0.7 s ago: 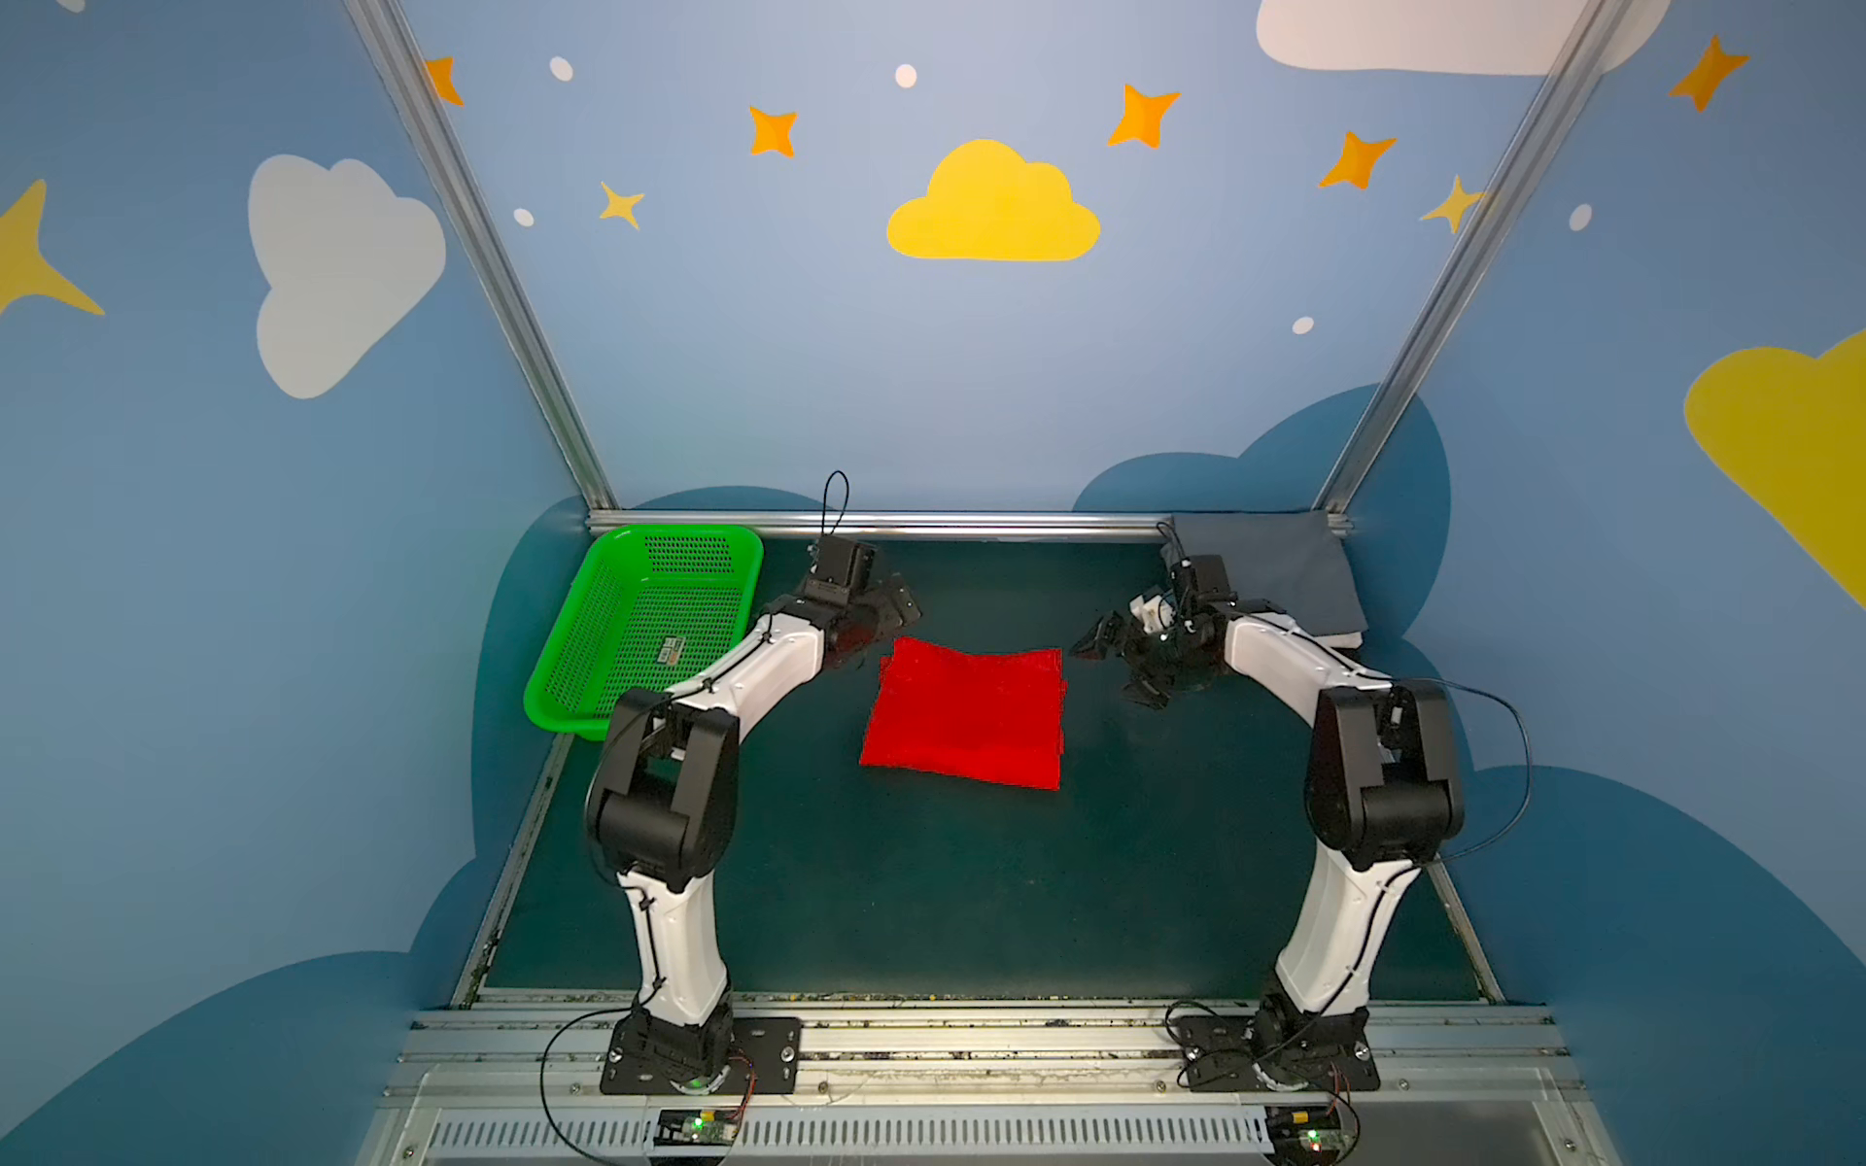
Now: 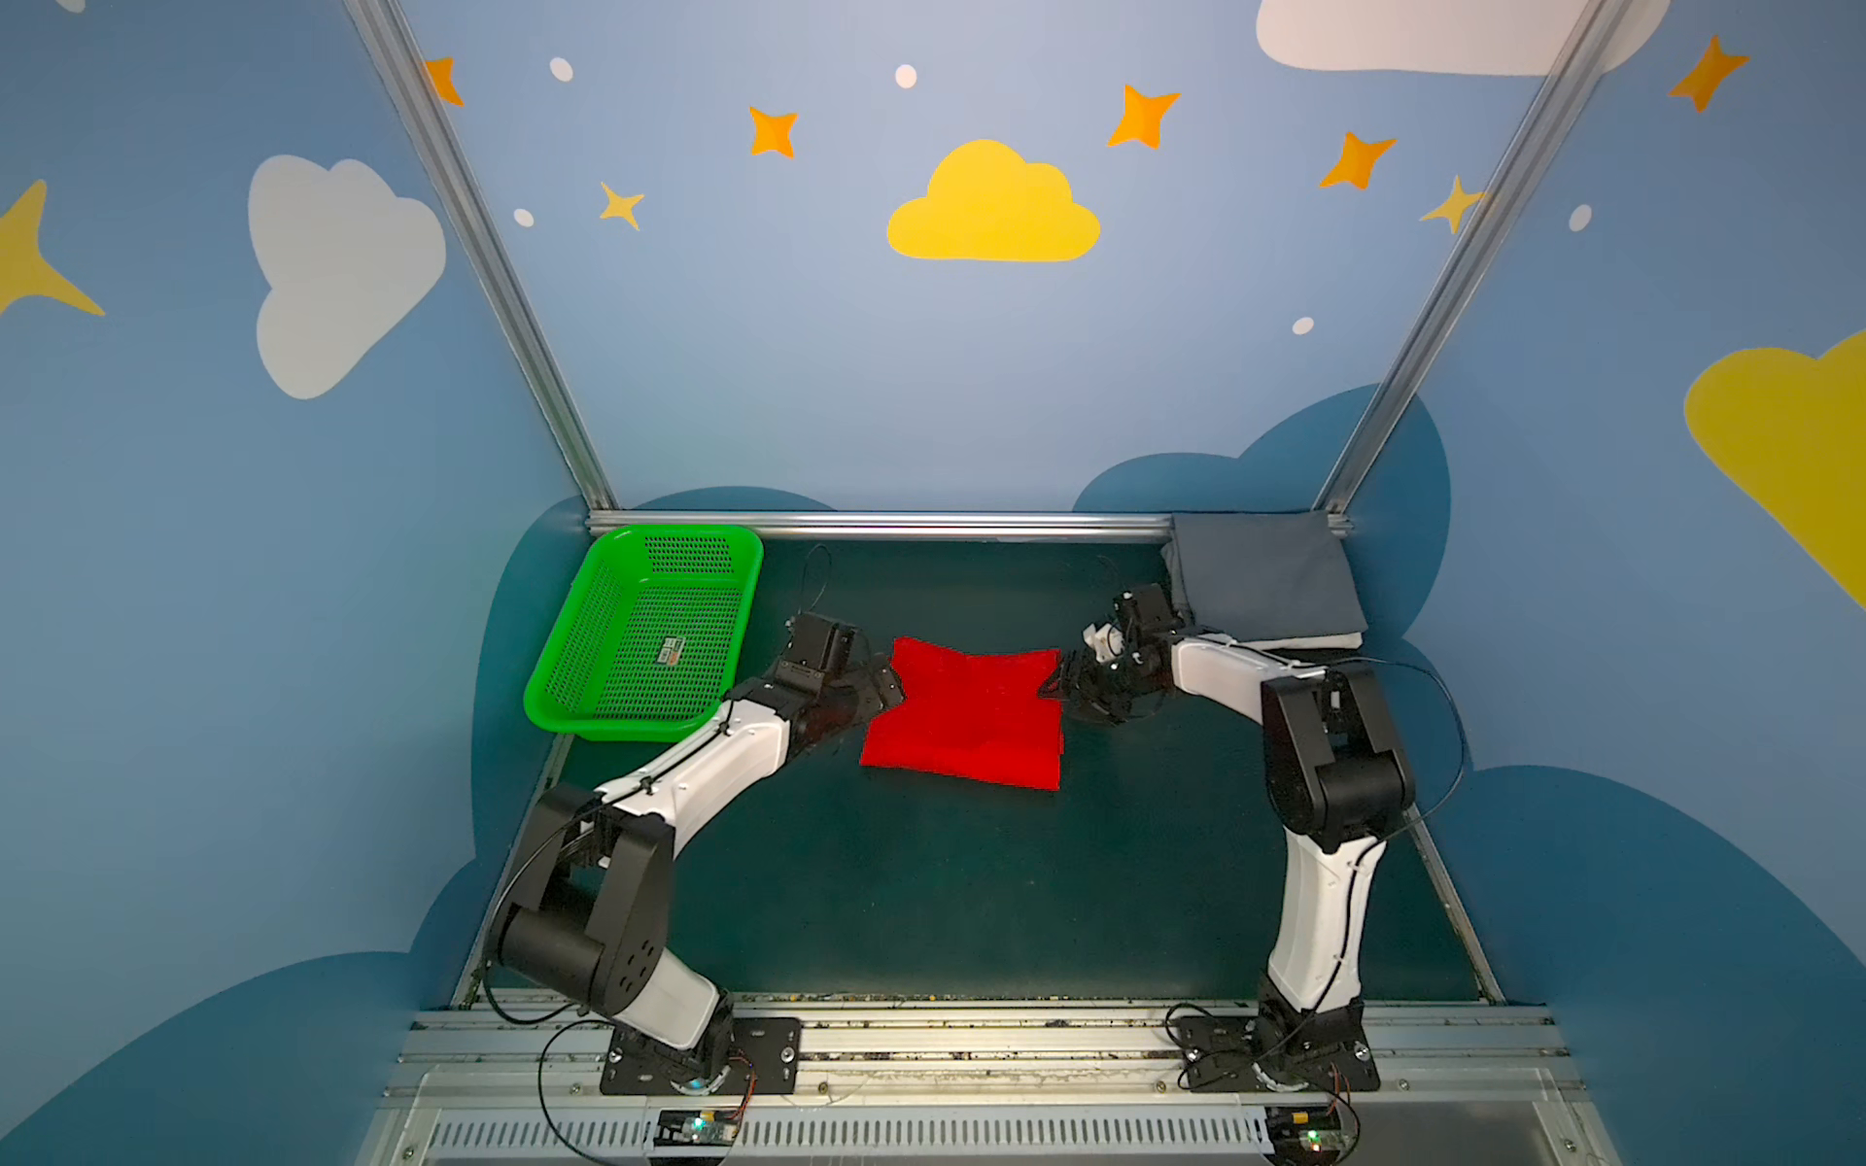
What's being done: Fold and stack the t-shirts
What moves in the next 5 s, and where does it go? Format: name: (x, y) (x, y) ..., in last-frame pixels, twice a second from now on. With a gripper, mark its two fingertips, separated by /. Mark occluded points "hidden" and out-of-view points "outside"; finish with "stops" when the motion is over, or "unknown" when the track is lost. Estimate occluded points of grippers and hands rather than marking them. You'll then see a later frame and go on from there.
red folded t-shirt: (965, 714) (976, 702) (1012, 667) (1099, 586) (1207, 533) (1268, 539) (1263, 560) stops
left gripper: (901, 694)/(872, 723) (887, 722)/(865, 746) (878, 740)/(860, 761) (878, 740)/(860, 761) (886, 732)/(866, 752) (918, 708)/(895, 729) (936, 697)/(907, 720) (918, 701)/(893, 724) (767, 736)/(777, 756) (659, 760)/(698, 774) (653, 758)/(764, 735)
right gripper: (1044, 688)/(1076, 711) (1046, 658)/(1062, 675) (1067, 611)/(1073, 623) (1128, 531)/(1134, 542) (1257, 493)/(1263, 504) (1335, 501)/(1341, 513) (1309, 539)/(1315, 551) (1297, 545)/(1327, 584) (1217, 619)/(1255, 648) (1168, 694)/(1204, 713) (1190, 746)/(1224, 764)

